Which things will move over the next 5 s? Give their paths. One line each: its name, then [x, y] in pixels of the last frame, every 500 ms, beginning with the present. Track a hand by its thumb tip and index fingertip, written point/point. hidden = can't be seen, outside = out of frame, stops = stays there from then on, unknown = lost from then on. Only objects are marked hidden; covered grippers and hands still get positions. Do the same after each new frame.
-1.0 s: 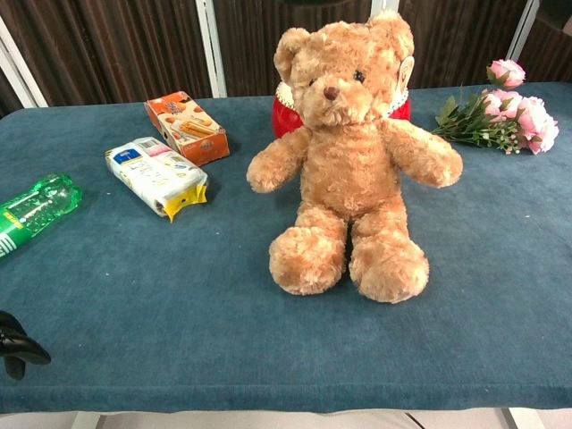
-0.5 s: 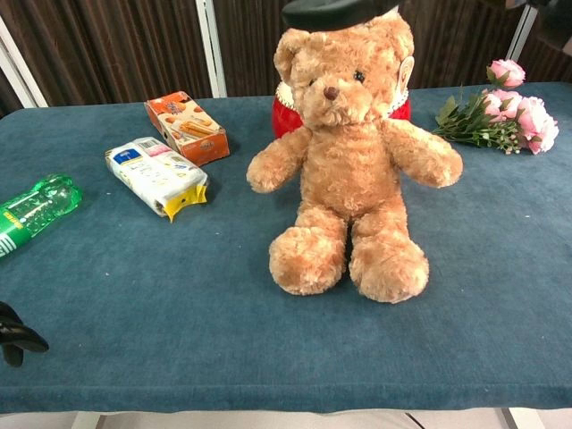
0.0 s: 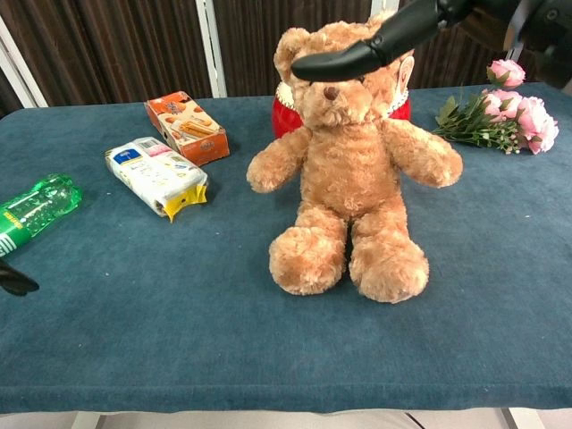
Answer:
right robot hand: [293, 68]/[286, 0] [409, 187]/[349, 54] [536, 240]/[471, 116] [570, 205]/[546, 99] [551, 169]/[545, 109] [509, 179]/[502, 126] [458, 187]/[452, 137] [429, 186]/[426, 138] [427, 184]/[432, 140] [438, 179]/[445, 141] [443, 165]/[450, 132]

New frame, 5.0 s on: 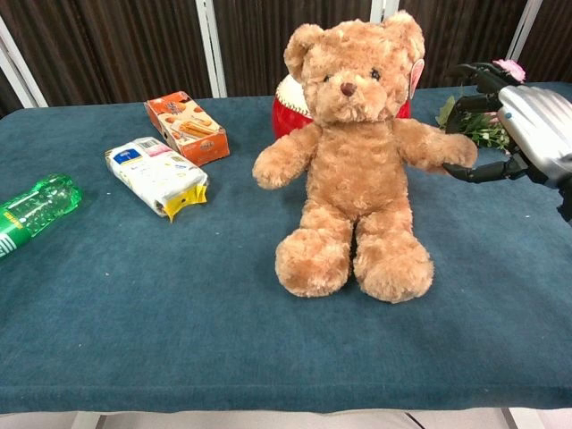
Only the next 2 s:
right robot hand: [443, 165]/[450, 132] [445, 163]/[451, 130] [441, 172]/[448, 140] [443, 171]/[443, 136] [448, 182]/[439, 146]

